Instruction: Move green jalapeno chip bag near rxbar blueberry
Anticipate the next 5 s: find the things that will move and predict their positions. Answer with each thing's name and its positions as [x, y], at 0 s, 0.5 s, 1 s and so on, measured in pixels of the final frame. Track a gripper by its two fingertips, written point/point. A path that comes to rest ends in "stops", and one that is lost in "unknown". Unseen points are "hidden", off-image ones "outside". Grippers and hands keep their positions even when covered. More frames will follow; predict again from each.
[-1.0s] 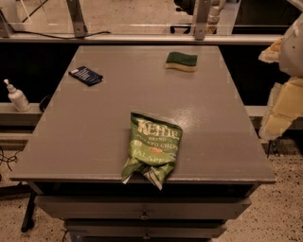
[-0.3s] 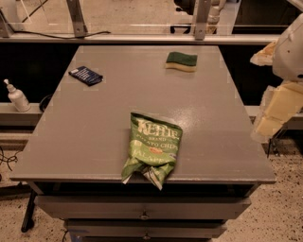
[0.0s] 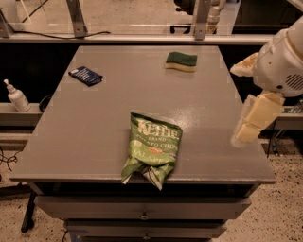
green jalapeno chip bag: [153, 147] [153, 147] [153, 147] [151, 147] [144, 144] [156, 137] [163, 120] [164, 103] [156, 102] [135, 83] [121, 68]
robot gripper with cream fingers: [236, 144]/[231, 70] [206, 157]/[201, 88] [181, 169]/[176, 104] [166, 172]/[162, 115] [152, 165]/[152, 127] [164, 153]/[164, 127] [172, 133]/[173, 111] [174, 116]/[176, 94] [166, 115]/[169, 93] [144, 96]/[148, 75] [129, 80]/[134, 61]

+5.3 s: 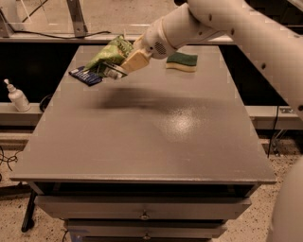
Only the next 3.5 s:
green jalapeno chip bag: [112, 58] [109, 60] [107, 67] [107, 73] [109, 75] [109, 78] stops
robot gripper with cream fingers: [119, 70]/[125, 52] [116, 71]/[122, 54] [113, 78]/[119, 61] [112, 84]/[118, 68] [114, 86]/[121, 68] [113, 93]/[132, 54] [118, 90]/[139, 43] [148, 93]/[162, 42]

